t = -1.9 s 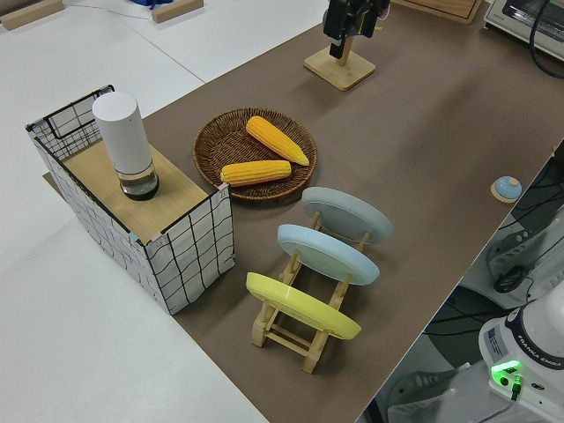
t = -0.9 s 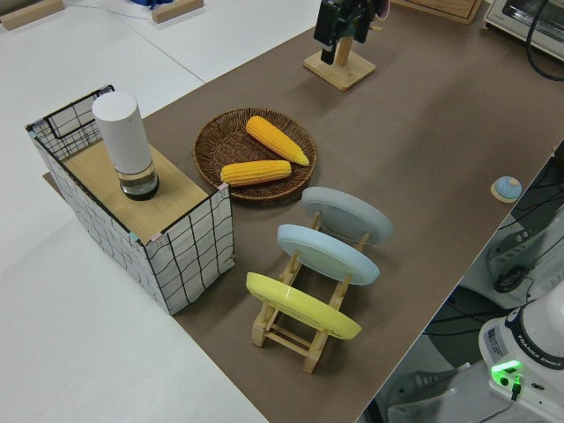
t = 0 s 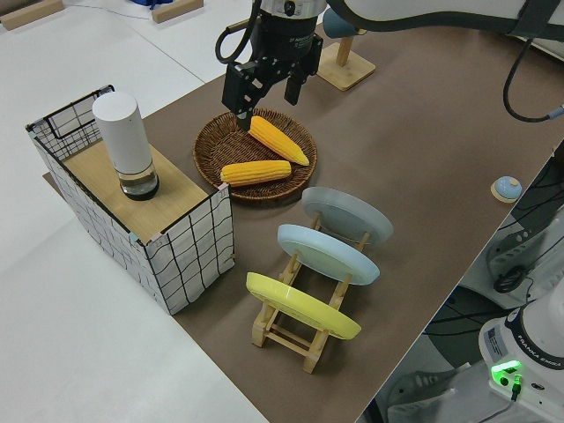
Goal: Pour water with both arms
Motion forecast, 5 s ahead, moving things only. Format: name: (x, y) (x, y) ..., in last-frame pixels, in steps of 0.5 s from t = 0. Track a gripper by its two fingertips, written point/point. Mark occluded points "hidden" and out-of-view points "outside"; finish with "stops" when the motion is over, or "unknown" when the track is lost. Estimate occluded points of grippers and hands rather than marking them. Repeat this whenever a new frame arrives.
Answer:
robot's left gripper: (287, 104)/(244, 128) (250, 140)/(199, 165) (194, 120)/(143, 147) (165, 133)/(118, 164) (155, 141)/(109, 171) (154, 142)/(109, 171) (153, 142)/(109, 171) (143, 147)/(114, 167) stops
robot's right gripper: outside outside outside outside outside/(389, 1) outside outside outside/(379, 0) stops

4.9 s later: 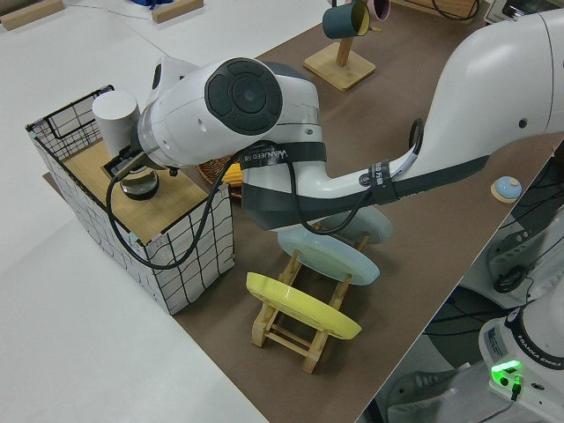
clear bottle with white sleeve: (127, 147) (127, 147) (124, 139) (122, 129) (121, 116) (127, 92) (131, 85) (138, 78) (187, 57) (242, 57) (299, 65)
pink mug: (374, 5) (379, 2) (380, 1) (381, 1) (382, 1) hidden hidden hidden (431, 4) (425, 16) (417, 33)
robot's left gripper: (143, 147)/(114, 167) (143, 146)/(114, 166) (143, 146)/(114, 166) (138, 137)/(109, 157) (137, 115)/(106, 136) (144, 94)/(113, 116) (152, 83)/(121, 104) (154, 81)/(123, 102) (207, 56)/(180, 76) (270, 61)/(247, 80) (314, 65)/(295, 84)
robot's right gripper: outside outside outside outside outside outside outside outside outside (437, 8)/(436, 8) (432, 26)/(431, 26)

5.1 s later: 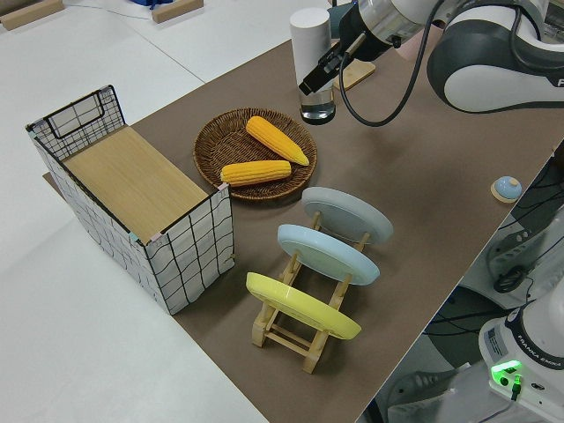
clear bottle with white sleeve: (314, 67) (341, 86) (367, 104) (377, 111) (384, 117) (390, 119) (395, 116) (399, 114) (405, 114) (410, 115) (412, 118)
pink mug: (415, 38) (402, 60) (389, 83) (382, 99) (377, 116) (373, 125) stops
robot's left gripper: (324, 72)/(306, 91) (358, 95)/(341, 112) (379, 112)/(363, 129) (389, 122)/(373, 139) (393, 124)/(377, 140) (394, 124)/(378, 140) (396, 123)/(379, 139) (407, 117)/(391, 131) (415, 117)/(398, 131) (421, 122)/(404, 135) (423, 129)/(406, 141)
robot's right gripper: (430, 30)/(429, 31) (415, 60)/(414, 60) (400, 91)/(399, 91) (393, 102)/(392, 102) (391, 118)/(389, 118) (390, 118)/(386, 119) (399, 111)/(380, 116) (402, 86)/(383, 92) (406, 46)/(394, 60) outside/(419, 7) outside

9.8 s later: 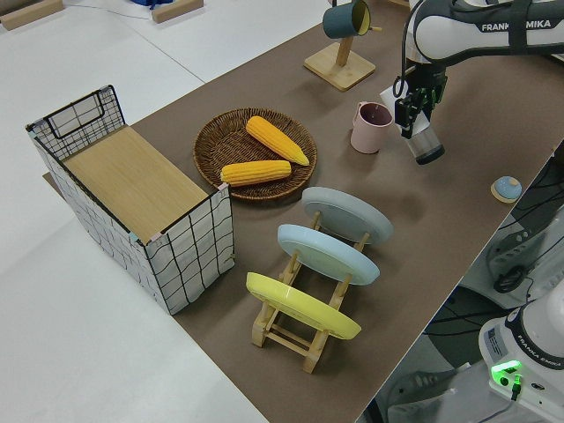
clear bottle with white sleeve: (412, 123) (407, 121) (403, 119) (399, 116) (396, 114) (378, 106) (332, 88) (286, 70) (223, 85) (159, 103) (142, 121)
robot's left gripper: (422, 125)/(407, 137) (423, 123)/(407, 136) (413, 122)/(398, 134) (417, 126)/(403, 139) (420, 122)/(407, 136) (385, 110)/(374, 126) (342, 90)/(330, 108) (276, 77)/(258, 99) (223, 87)/(199, 112) (172, 105)/(143, 130) (153, 129)/(122, 151)

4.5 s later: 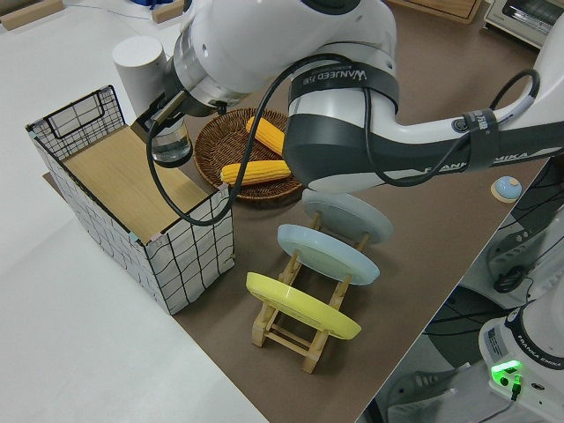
clear bottle with white sleeve: (155, 104) (141, 122) (132, 131) (128, 140) (127, 152) stops
robot's left gripper: (171, 107)/(142, 132) (153, 130)/(122, 151) (147, 133)/(115, 152) (143, 149)/(113, 169) (143, 152)/(112, 172) (147, 141)/(100, 171) (164, 144)/(116, 175) (212, 150)/(164, 184) (254, 105)/(211, 134) (303, 69)/(264, 91) (358, 37)/(323, 52)

